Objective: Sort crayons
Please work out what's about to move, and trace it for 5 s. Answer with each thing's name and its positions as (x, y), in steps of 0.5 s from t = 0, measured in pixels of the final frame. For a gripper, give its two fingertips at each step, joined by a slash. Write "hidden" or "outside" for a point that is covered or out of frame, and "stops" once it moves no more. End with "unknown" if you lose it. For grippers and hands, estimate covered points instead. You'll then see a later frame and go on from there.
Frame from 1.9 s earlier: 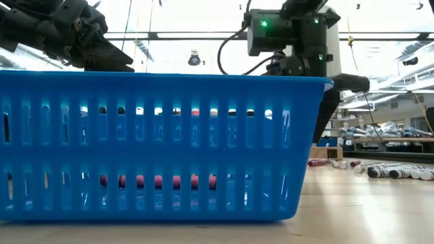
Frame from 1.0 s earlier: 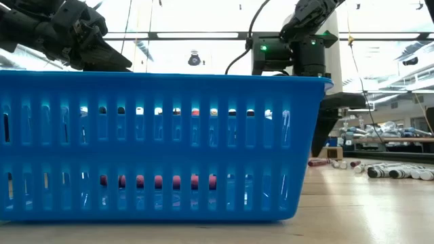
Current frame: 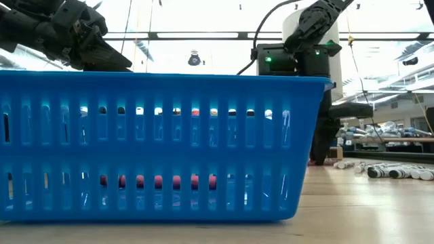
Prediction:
pink crayon: (309, 163) hidden hidden (201, 15) (192, 26) (193, 86) (216, 135) (208, 157) (201, 179) (200, 183) (200, 183)
robot's left gripper: (132, 73)/(131, 64) (132, 73)/(131, 64) (132, 73)/(131, 64) (132, 73)/(131, 64) (133, 72)/(131, 63) (133, 72)/(131, 62) (132, 72)/(131, 63) (132, 72)/(131, 63) (133, 73)/(131, 63) (133, 74)/(131, 68) (131, 80)/(130, 76)
robot's right gripper: (316, 164)/(315, 164) (277, 127)/(276, 127) (224, 66)/(223, 68) outside outside (194, 102)/(194, 105) (200, 103)/(198, 115) (207, 62)/(205, 75) (256, 89)/(254, 91) (292, 120)/(290, 118) (310, 122)/(311, 121)

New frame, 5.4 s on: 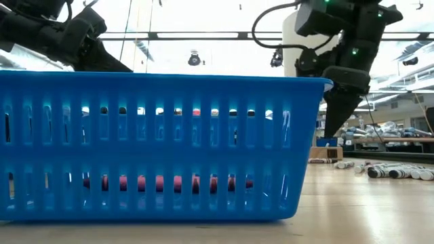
white crayon: (321, 161) (321, 161) (321, 161) (321, 161) (320, 161) hidden hidden hidden (234, 70) (214, 47) (208, 34)
robot's right gripper: (327, 136)/(328, 136) (323, 141)/(322, 140) (308, 154)/(306, 152) (312, 162)/(311, 160) (314, 164)/(314, 164) (303, 154)/(303, 153) (275, 123)/(275, 123) (259, 96)/(259, 96) (226, 61)/(226, 62) (207, 40)/(207, 41) (202, 23)/(202, 25)

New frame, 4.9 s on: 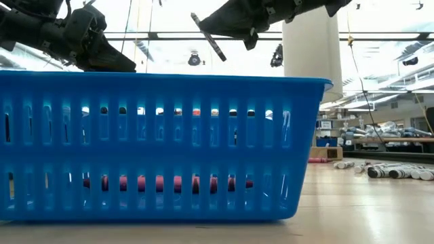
white crayon: (208, 37) (189, 29) (139, 33) (73, 40) (98, 14) (99, 19) (100, 22) (100, 24) (98, 31) (50, 41) (1, 58)
robot's left gripper: (135, 72)/(135, 66) (135, 72)/(135, 66) (133, 73)/(133, 67) (120, 62)/(116, 54) (113, 56)/(101, 47) (127, 60)/(118, 54) (129, 48)/(123, 43) (127, 47)/(125, 46) (117, 51)/(115, 48) (53, 59)/(49, 54) outside
robot's right gripper: (202, 27)/(203, 28) (194, 14)/(194, 15) outside (75, 29)/(76, 30) outside (98, 9)/(99, 9) (101, 15)/(102, 16) (103, 22)/(112, 26) (152, 31)/(159, 37) (198, 69)/(202, 67) (197, 69)/(201, 67)

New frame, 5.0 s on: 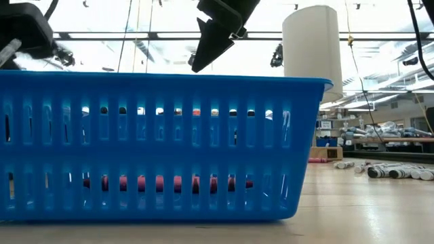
robot's left gripper: outside outside outside outside outside outside outside outside outside (59, 79)/(48, 71) (92, 66)/(86, 62)
robot's right gripper: (197, 69)/(201, 67) (195, 71)/(199, 70) (196, 72)/(199, 70) (195, 72)/(199, 70) (195, 72)/(199, 70) (190, 69)/(194, 68) (186, 66)/(190, 66) (184, 65)/(189, 64) (186, 66)/(190, 65) (210, 81)/(212, 77) (228, 91)/(228, 86)

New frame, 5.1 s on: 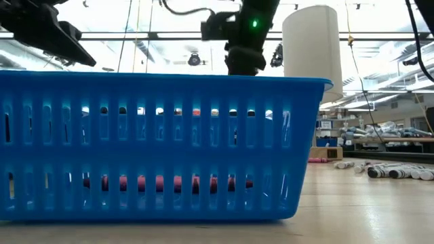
robot's left gripper: (96, 63)/(90, 60) (121, 67)/(119, 68) (142, 63)/(140, 65) (149, 54)/(146, 54) (149, 58)/(147, 59) (150, 61)/(149, 61) stops
robot's right gripper: (229, 98)/(229, 93) (241, 106)/(242, 102) (258, 101)/(260, 99) (256, 124)/(257, 123) (238, 127)/(239, 127) (209, 144)/(210, 142) (215, 156)/(216, 154) (234, 137)/(234, 136) (239, 148)/(240, 146) (248, 162)/(250, 160) (254, 161)/(254, 161)

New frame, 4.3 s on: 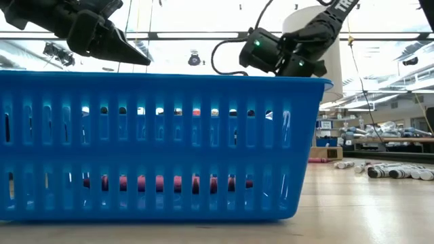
thin reddish crayon: hidden hidden hidden hidden (216, 66) (212, 60) (207, 52) (202, 43) (199, 39) (199, 43) (186, 64)
robot's left gripper: (149, 62)/(147, 62) (149, 63)/(147, 63) (149, 63)/(147, 63) (153, 59)/(149, 56) (170, 64)/(168, 61) (175, 66)/(172, 64) (181, 45)/(178, 39) (183, 32)/(181, 24) (182, 25)/(181, 22) (181, 27)/(181, 26) (176, 49)/(175, 48)
robot's right gripper: (241, 154)/(243, 153) (251, 162)/(252, 162) (260, 150)/(260, 149) (241, 111)/(242, 111) (222, 75)/(222, 75) (208, 52)/(209, 53) (203, 43)/(203, 44) (200, 38)/(200, 38) (199, 37)/(199, 37) (198, 35)/(199, 37) (224, 33)/(225, 37)

